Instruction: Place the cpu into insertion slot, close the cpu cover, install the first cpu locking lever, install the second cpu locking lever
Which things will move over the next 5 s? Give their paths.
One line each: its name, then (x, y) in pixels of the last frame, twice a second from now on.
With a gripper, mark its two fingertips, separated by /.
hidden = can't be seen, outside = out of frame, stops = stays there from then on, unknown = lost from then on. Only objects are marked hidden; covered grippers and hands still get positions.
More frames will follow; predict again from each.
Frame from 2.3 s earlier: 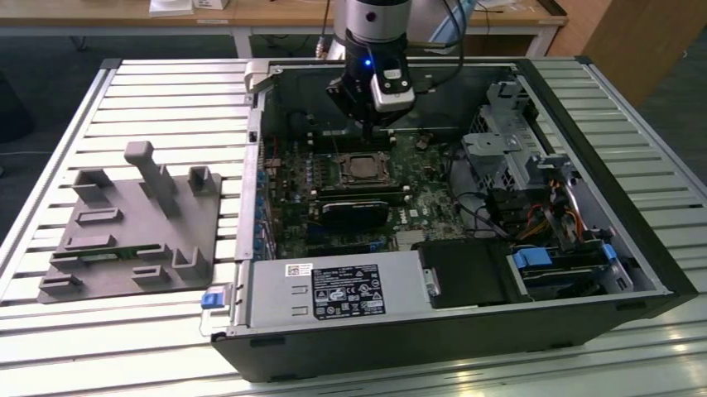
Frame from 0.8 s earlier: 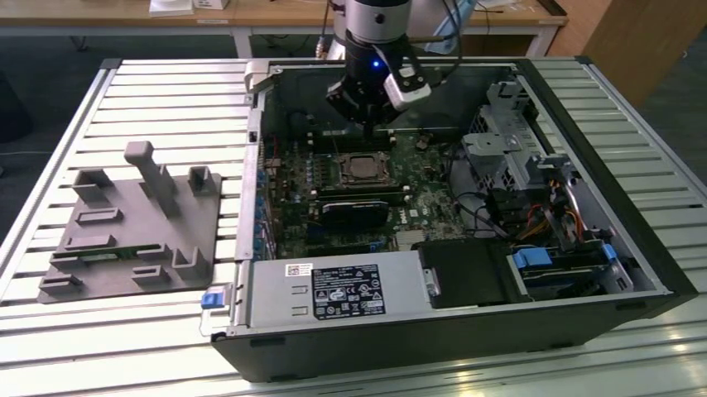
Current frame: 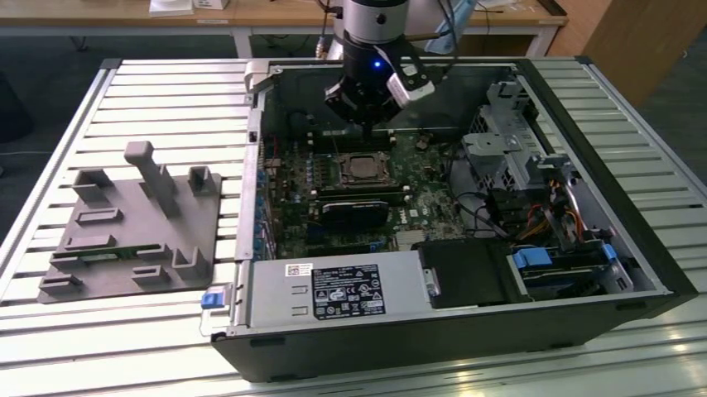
first metal cpu locking lever: (335, 142) (335, 142) (335, 142) (335, 142) (335, 142) (335, 142) (335, 142) (335, 142) (335, 142) (344, 143) (358, 146)
gripper: (365, 145)/(365, 145) (357, 146)/(357, 146) (347, 146)/(347, 146) (339, 147)/(338, 147) (333, 147)/(332, 147) (329, 147)/(328, 147) (325, 145)/(325, 145) (325, 141)/(324, 141) (325, 139)/(324, 139) (334, 138)/(334, 138) (347, 137)/(346, 137)

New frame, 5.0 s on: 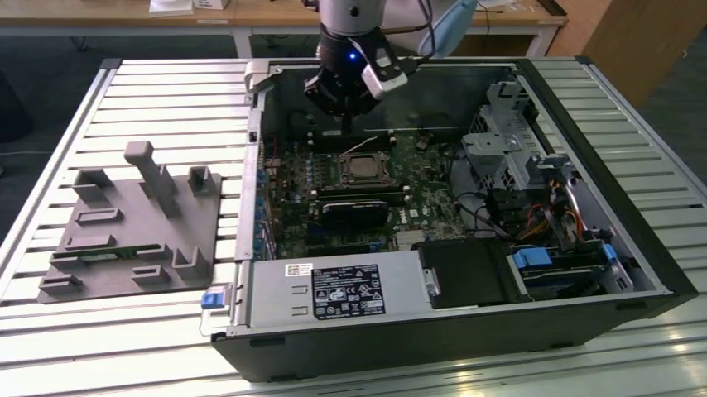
gripper: (347, 137)/(346, 137) (349, 137)/(348, 137) (348, 136)/(348, 136) (348, 138)/(348, 138) (350, 141)/(350, 141) (351, 144)/(351, 144) (355, 144)/(355, 144) (358, 144)/(358, 144) (360, 145)/(360, 145) (364, 145)/(364, 145) (366, 146)/(366, 146)

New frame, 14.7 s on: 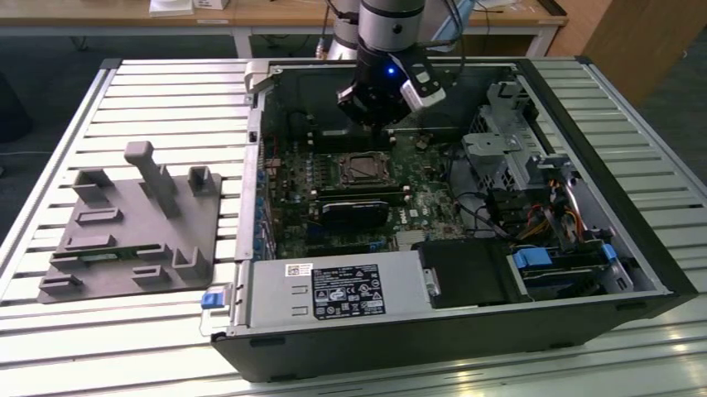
gripper: (373, 145)/(373, 145) (374, 147)/(374, 147) (376, 155)/(375, 155) (377, 163)/(376, 163) (376, 168)/(375, 168) (376, 172)/(375, 172) (376, 176)/(375, 176) (365, 178)/(365, 178) (357, 179)/(357, 179) stops

